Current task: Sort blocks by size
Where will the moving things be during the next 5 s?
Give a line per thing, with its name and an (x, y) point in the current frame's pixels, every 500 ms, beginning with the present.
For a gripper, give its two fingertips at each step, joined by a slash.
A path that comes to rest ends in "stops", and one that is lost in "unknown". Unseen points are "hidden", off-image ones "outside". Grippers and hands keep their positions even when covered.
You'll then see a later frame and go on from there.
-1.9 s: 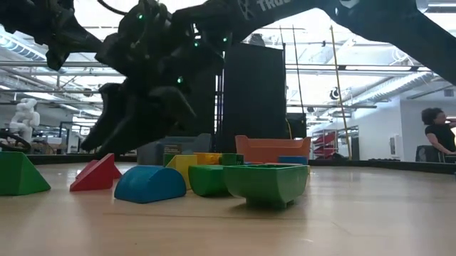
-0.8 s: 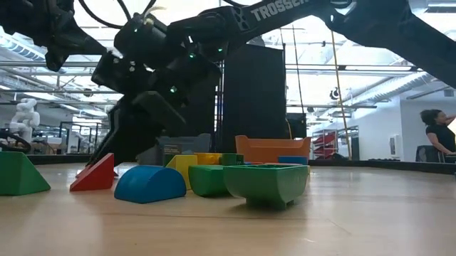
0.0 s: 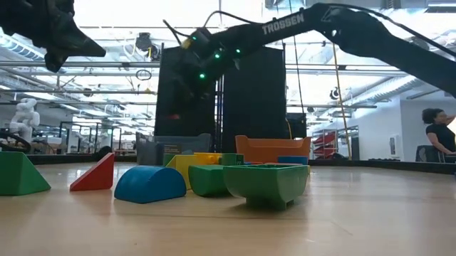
red wedge block: (97, 176) (97, 176) (97, 176) (97, 176) (97, 176) (97, 176) (118, 170) (145, 163) hidden hidden hidden
yellow wedge block: (181, 172) (181, 172) (181, 172) (181, 172) (181, 172) (181, 172) (183, 172) (189, 173) (195, 174) stops
green half-round block: (213, 181) (213, 181) (213, 181) (213, 181) (213, 181) (213, 181) (213, 181) (216, 180) (221, 179) (221, 179) (231, 183)
large green curved brick: (266, 185) (266, 185) (266, 185) (266, 185) (266, 185) (266, 185) (266, 185) (267, 185) (270, 185) (270, 185) (280, 186)
robot's left gripper: (104, 54)/(104, 54) (104, 54)/(104, 54) (104, 54)/(104, 54) (104, 55)/(104, 55) (103, 57)/(103, 57) (101, 63)/(101, 63) stops
robot's right gripper: (168, 113)/(172, 113) (179, 120)/(190, 122) (123, 79)/(124, 94) (75, 90)/(78, 103) (54, 128)/(65, 141) (40, 162)/(61, 172) (61, 200)/(79, 200) (91, 204)/(91, 204) (183, 105)/(182, 109) (193, 119)/(172, 120) (201, 187)/(186, 176)

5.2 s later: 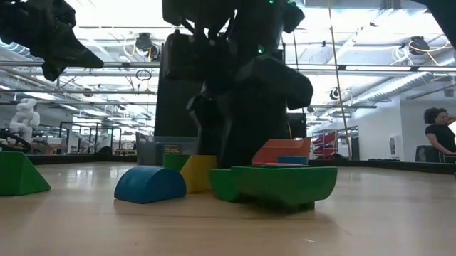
red wedge block: hidden hidden hidden hidden hidden (227, 146) (201, 110) hidden hidden hidden hidden
dark green studded brick: hidden (258, 166) (260, 166) (262, 166) (264, 166) stops
robot's right gripper: (205, 191)/(192, 180) (230, 190)/(219, 183) (234, 188)/(237, 182) (227, 187)/(242, 182) (235, 185)/(241, 183) (204, 126)/(210, 128) (187, 89)/(193, 91) (184, 119)/(197, 125) (177, 93)/(185, 110) (197, 137)/(197, 142) (211, 176)/(212, 176)

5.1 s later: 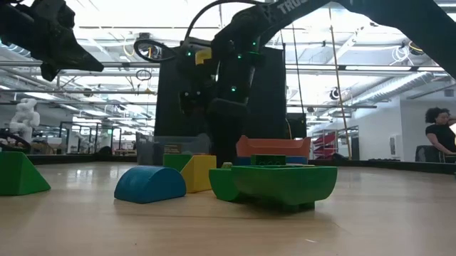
small green block: (177, 166) (177, 166) (177, 166) (177, 166) (177, 166) (177, 166) (177, 166) (179, 150) (182, 110) hidden hidden
robot's right gripper: (206, 175)/(207, 175) (193, 151)/(194, 151) (177, 95)/(180, 96) (182, 105)/(189, 108) (173, 91)/(179, 100) (158, 111)/(155, 115) (168, 182)/(167, 179) (159, 140)/(159, 140) (175, 108)/(178, 109) (178, 112)/(189, 115) (213, 137)/(207, 139)

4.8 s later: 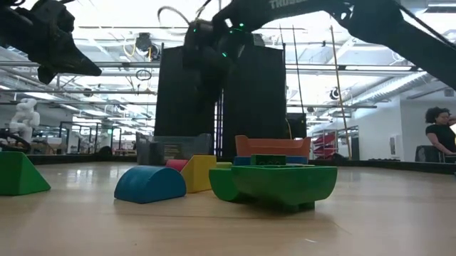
flat lime green brick: (227, 167) (227, 167) (227, 167) (215, 123) (253, 126) hidden hidden hidden hidden hidden hidden
red rounded block: (178, 168) (178, 168) (178, 168) (178, 168) (178, 168) (178, 168) (178, 168) (178, 168) (175, 168) (173, 166) (175, 114)
robot's right gripper: (190, 110)/(192, 115) (209, 155)/(202, 154) (221, 176)/(217, 173) (202, 131)/(201, 129) (259, 128)/(261, 127) (258, 134)/(263, 133) (211, 119)/(198, 120) (190, 154)/(168, 147) (179, 174)/(156, 165) (176, 177)/(168, 173) (173, 113)/(175, 111)

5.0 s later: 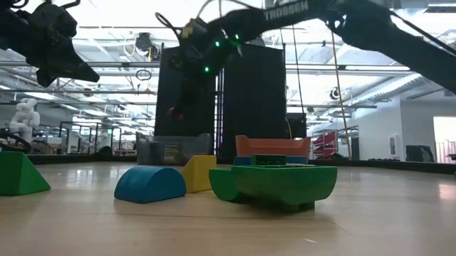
green triangular block: (19, 176) (19, 176) (19, 176) (19, 176) (19, 176) (23, 174) (44, 163) (64, 153) (81, 145) hidden hidden
robot's left gripper: (97, 79)/(97, 79) (97, 79)/(97, 79) (97, 79)/(97, 79) (97, 80)/(97, 80) (97, 81)/(97, 81) (94, 84)/(94, 84) stops
robot's right gripper: (173, 113)/(175, 111) (181, 111)/(189, 111) (154, 81)/(161, 91) (54, 87)/(70, 91) (29, 100)/(12, 88) outside outside outside (54, 127)/(54, 127) (143, 103)/(143, 103) (172, 110)/(177, 111)

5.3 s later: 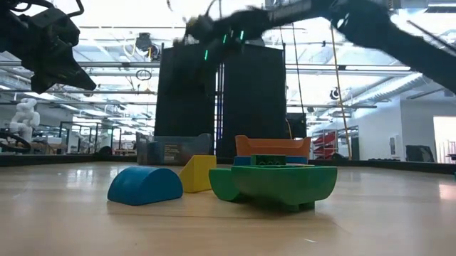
robot's right gripper: (162, 94)/(167, 98) (206, 27)/(195, 55) outside outside outside/(424, 113) outside/(413, 145) outside/(440, 165) outside/(421, 160) outside/(423, 171) outside/(435, 227) outside/(445, 242)

